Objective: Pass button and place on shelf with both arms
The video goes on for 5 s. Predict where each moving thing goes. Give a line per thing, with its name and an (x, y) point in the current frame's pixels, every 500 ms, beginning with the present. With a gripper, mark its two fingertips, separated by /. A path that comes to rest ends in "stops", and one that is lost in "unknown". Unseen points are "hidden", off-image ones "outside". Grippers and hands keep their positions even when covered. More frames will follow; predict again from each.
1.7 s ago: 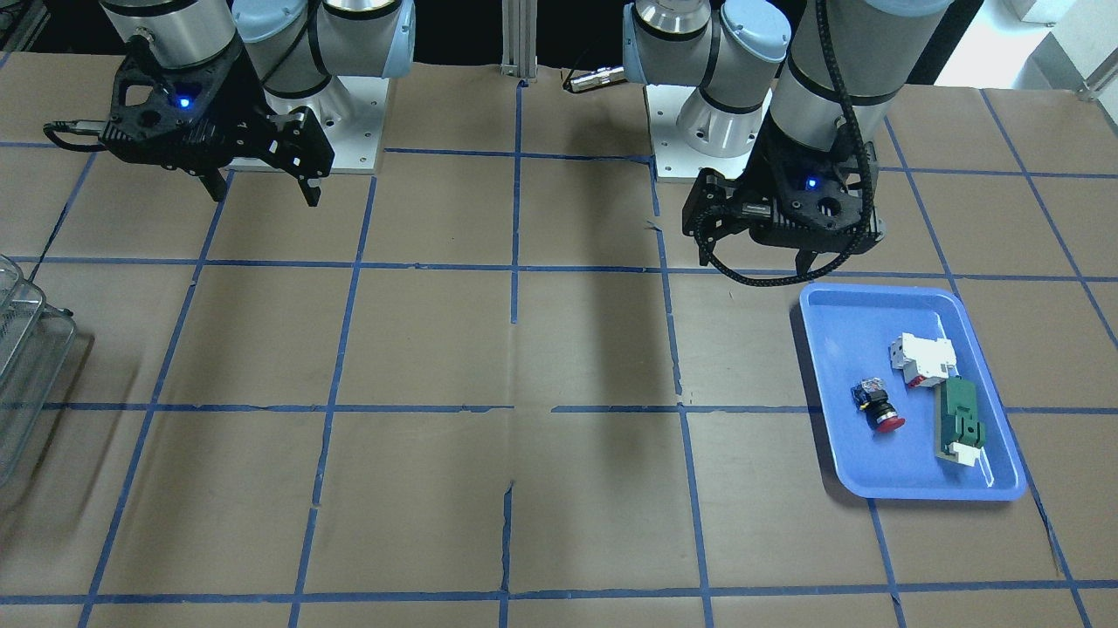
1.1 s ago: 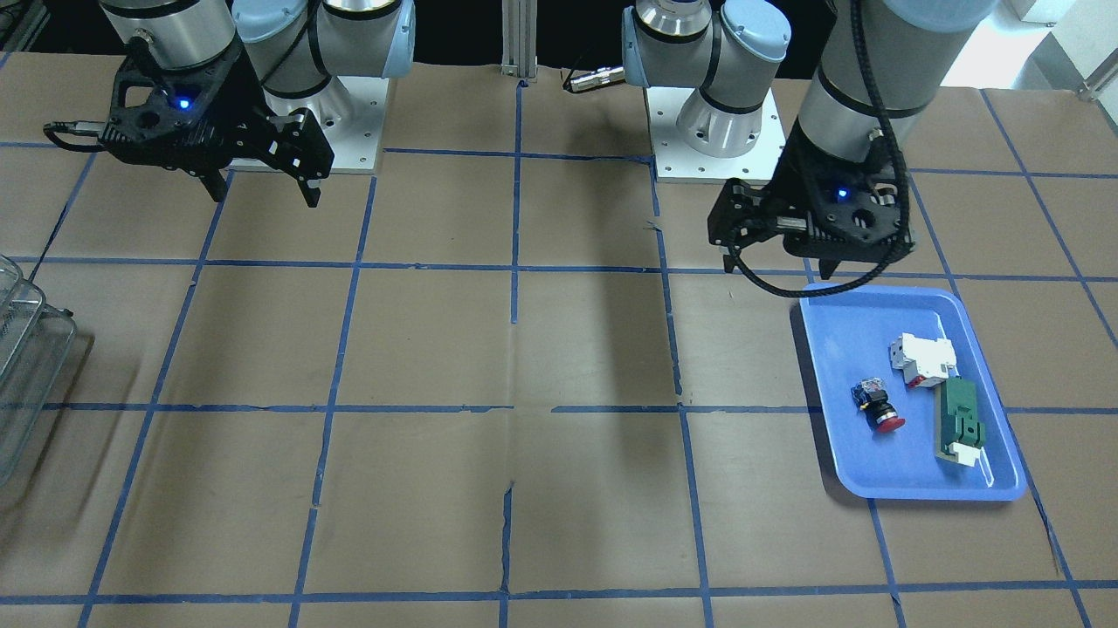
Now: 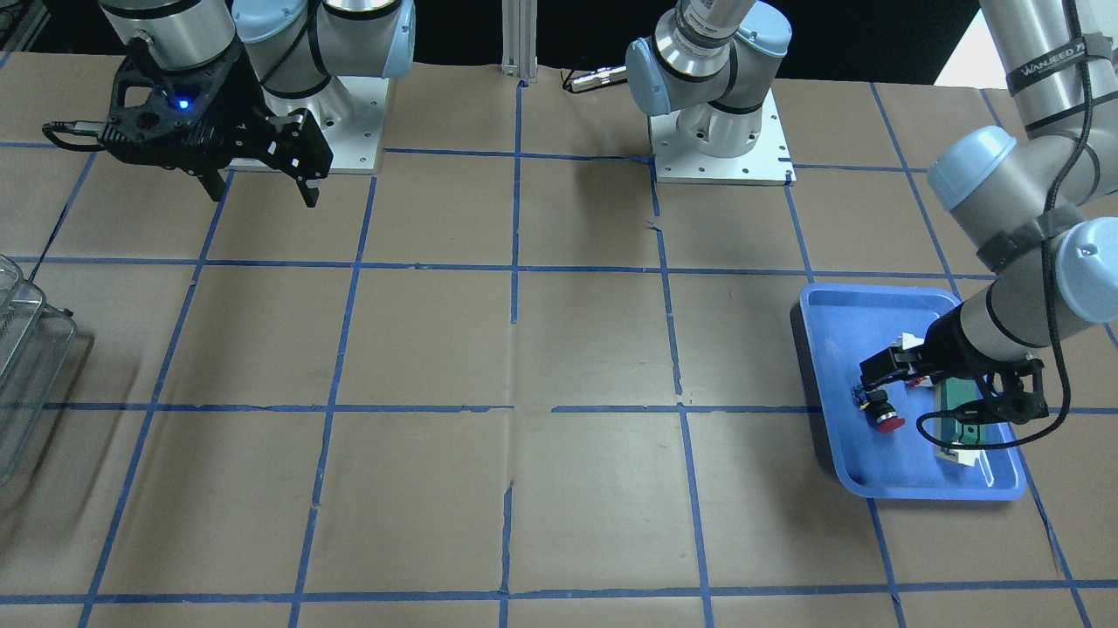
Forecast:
red-capped push button: (879, 406) (879, 406) (879, 411) (881, 423) (884, 435) (818, 426) (685, 382) (547, 330) (489, 291) (430, 252) (377, 216)
robot's left gripper: (926, 377)/(864, 383) (903, 385)/(849, 393) (887, 387)/(838, 394) (879, 393)/(856, 395) (893, 412)/(865, 407) (837, 419)/(810, 400) (722, 405)/(707, 375) (569, 342)/(564, 311) (464, 274)/(466, 246) (415, 253)/(419, 226) (411, 248)/(416, 221)
robot's right gripper: (314, 202)/(227, 196) (312, 202)/(225, 196) (312, 202)/(225, 196) (312, 202)/(225, 196) (309, 210)/(225, 197) (336, 219)/(277, 190) (343, 230)/(321, 190) (310, 250)/(317, 193) (300, 278)/(318, 210) (310, 273)/(331, 200) (322, 238)/(342, 166)

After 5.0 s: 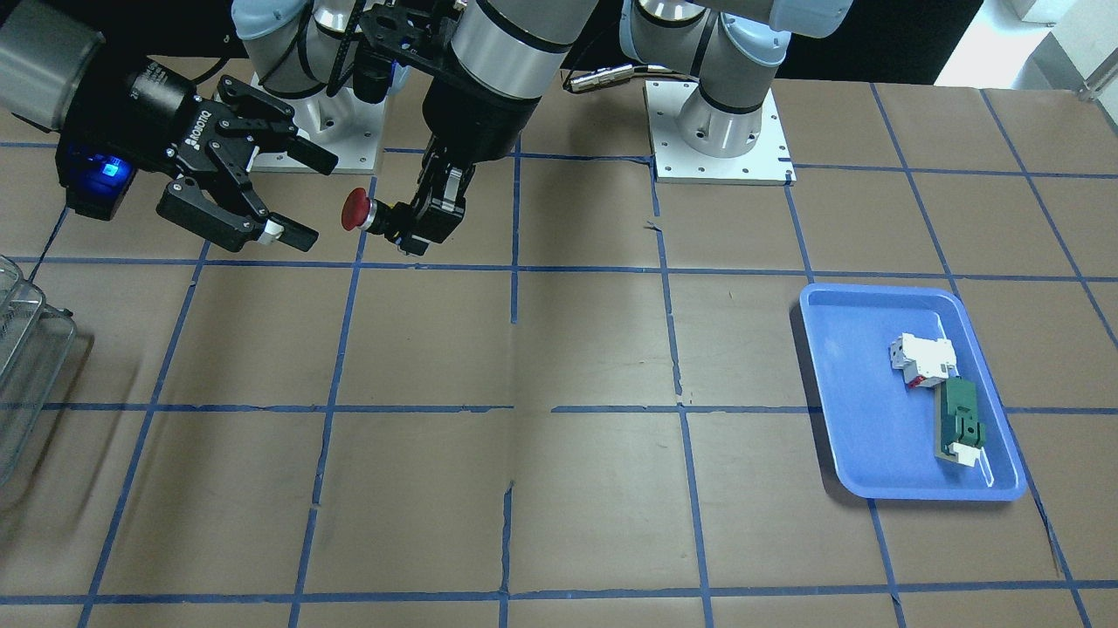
robot's left gripper: (411, 248)/(416, 221) (411, 248)/(416, 221) (411, 248)/(416, 221) (411, 248)/(416, 221) (411, 250)/(416, 222) (411, 250)/(415, 222) (410, 255)/(418, 206) (459, 261)/(460, 190) (615, 297)/(581, 223) (747, 323)/(681, 262) (816, 296)/(731, 260)
robot's right gripper: (320, 240)/(340, 168) (355, 241)/(368, 169) (362, 249)/(374, 176) (366, 253)/(377, 181) (395, 234)/(398, 197) (395, 228)/(398, 200) (392, 228)/(395, 200) (375, 235)/(378, 207) (261, 267)/(258, 247) (71, 263)/(51, 248) outside

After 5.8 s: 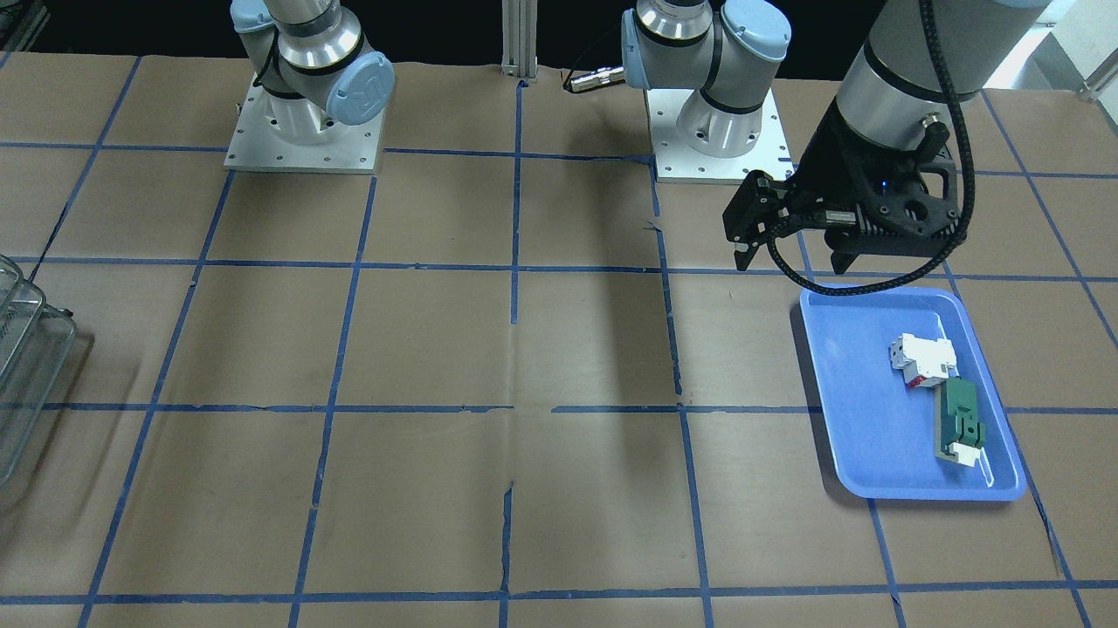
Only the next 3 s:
robot's right gripper: outside outside outside outside (193, 210)/(120, 187) (322, 192)/(242, 180) (315, 193)/(233, 178)

